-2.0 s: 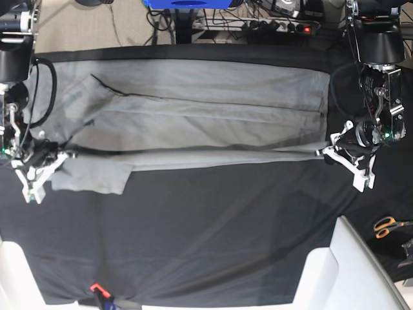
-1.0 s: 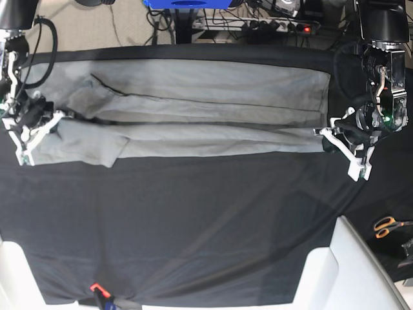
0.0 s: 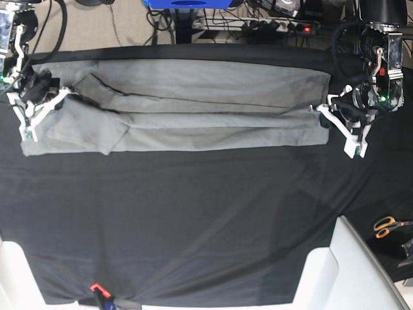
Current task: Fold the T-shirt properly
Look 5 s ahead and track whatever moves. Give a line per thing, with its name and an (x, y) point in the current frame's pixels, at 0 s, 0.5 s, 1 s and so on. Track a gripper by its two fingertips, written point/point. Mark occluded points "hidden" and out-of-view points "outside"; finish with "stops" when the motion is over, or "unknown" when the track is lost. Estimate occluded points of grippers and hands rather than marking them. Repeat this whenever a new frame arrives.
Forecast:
grey T-shirt: (173, 106) (173, 105) (173, 105) (173, 105) (173, 105) (173, 105) (173, 105) (173, 105) (173, 105) (203, 109) (179, 107)
robot's left gripper: (324, 124)/(323, 124) (327, 128)/(326, 128) (325, 125)/(324, 125) (334, 125)/(319, 124) (383, 127)/(356, 131) (351, 93)/(330, 98) (346, 104)/(326, 110) (325, 114)/(305, 119) (313, 112)/(312, 112) (357, 129)/(355, 128) (286, 121)/(284, 121)
robot's right gripper: (60, 110)/(59, 110) (52, 110)/(51, 109) (48, 109)/(47, 109) (53, 106)/(37, 101) (39, 117)/(23, 111) (41, 112)/(25, 105) (41, 112)/(25, 105) (42, 112)/(26, 105) (42, 112)/(26, 105) (42, 111)/(26, 105) (57, 112)/(41, 107)

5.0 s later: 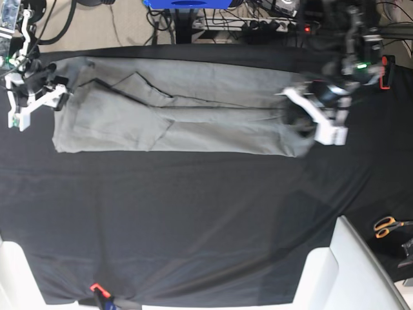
grey T-shirt: (179, 107) (168, 107) (166, 107) stops
robot's left gripper: (286, 121)/(284, 121) (227, 117)/(224, 117) (218, 125)/(216, 125) (208, 114)/(189, 109) (169, 131)/(142, 118) (191, 124)/(179, 118) (197, 100)/(197, 100) (202, 83)/(202, 83) (230, 100)/(230, 100) (343, 85)/(343, 85) (350, 78)/(350, 78)
robot's right gripper: (57, 112)/(41, 107) (56, 112)/(39, 107) (56, 113)/(39, 107) (56, 112)/(39, 107) (56, 116)/(39, 111) (56, 114)/(39, 108) (56, 115)/(40, 110) (57, 116)/(40, 111) (42, 130)/(26, 123) (52, 113)/(36, 103) (76, 115)/(61, 107)

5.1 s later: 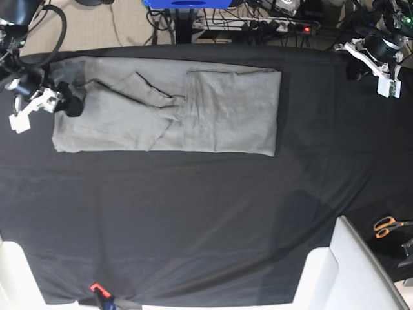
grey T-shirt: (164, 107) (164, 107) (164, 107) (155, 108) (141, 110) (137, 112) (140, 113) (149, 114) (155, 115) stops
robot's left gripper: (350, 78)/(350, 78) (348, 78)/(348, 78) (348, 79)/(348, 79) (348, 79)/(348, 79) (348, 79)/(348, 79) (343, 83)/(343, 83) (338, 82)/(338, 82) stops
robot's right gripper: (77, 115)/(62, 107) (81, 113)/(65, 105) (92, 114)/(76, 109) (82, 111)/(80, 110) (38, 119)/(36, 118) (61, 125)/(57, 125) (113, 124)/(109, 126) (149, 123)/(145, 125) (172, 123)/(168, 125) (185, 124)/(181, 126) (182, 127)/(179, 129)

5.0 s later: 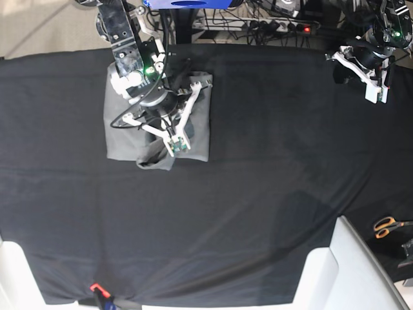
grey T-shirt: (158, 116) (158, 116) (162, 115) (163, 115) (164, 114) (165, 114) (165, 114) (165, 114) (165, 112) (177, 106) (183, 113)
robot's left gripper: (337, 81)/(337, 81) (337, 81)/(337, 81) (338, 82)/(338, 82) (337, 83)/(336, 83) (321, 99)/(321, 99) (287, 108)/(287, 108) (266, 120)/(239, 119) (212, 118)/(187, 114) (188, 119)/(183, 118) (212, 117)/(208, 115) (212, 135)/(210, 129)
robot's right gripper: (182, 127)/(179, 129) (197, 124)/(172, 134) (235, 124)/(212, 131) (175, 118)/(175, 118) (196, 86)/(196, 86) (164, 120)/(163, 121) (121, 125)/(120, 125) (124, 121)/(124, 121) (120, 123)/(119, 123) (86, 128)/(86, 128) (89, 127)/(88, 127)

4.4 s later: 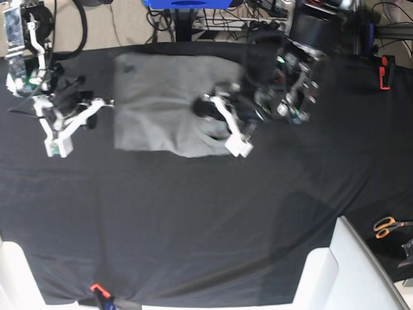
grey T-shirt: (176, 105) (182, 112) (188, 119) (194, 127) (197, 127) (200, 127) (203, 129) stops
robot's left gripper: (201, 113)/(197, 112) (212, 132)/(209, 126) (211, 157)/(211, 150) (185, 155)/(186, 148) (189, 153)/(190, 146) (201, 152)/(202, 146) (203, 162)/(204, 145) (208, 249)/(205, 212) (215, 124)/(214, 124) (210, 90)/(210, 90) (225, 79)/(225, 78)
robot's right gripper: (92, 130)/(91, 130) (89, 127)/(88, 127) (89, 127)/(88, 127) (88, 122)/(87, 122) (87, 124)/(87, 124) (87, 124)/(87, 124) (87, 124)/(87, 124) (88, 124)/(87, 124) (111, 121)/(111, 121) (118, 117)/(118, 117) (119, 114)/(118, 114)

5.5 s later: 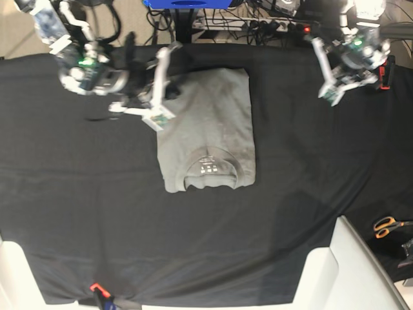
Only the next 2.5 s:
robot's left gripper: (329, 74)/(328, 74) (332, 63)/(331, 63) (331, 57)/(331, 57) (324, 56)/(324, 56) (313, 23)/(313, 23) outside
robot's right gripper: (179, 97)/(179, 98) (166, 93)/(166, 93) (165, 110)/(164, 110) (163, 108)/(162, 109) (80, 74)/(80, 74) (102, 7)/(101, 7)

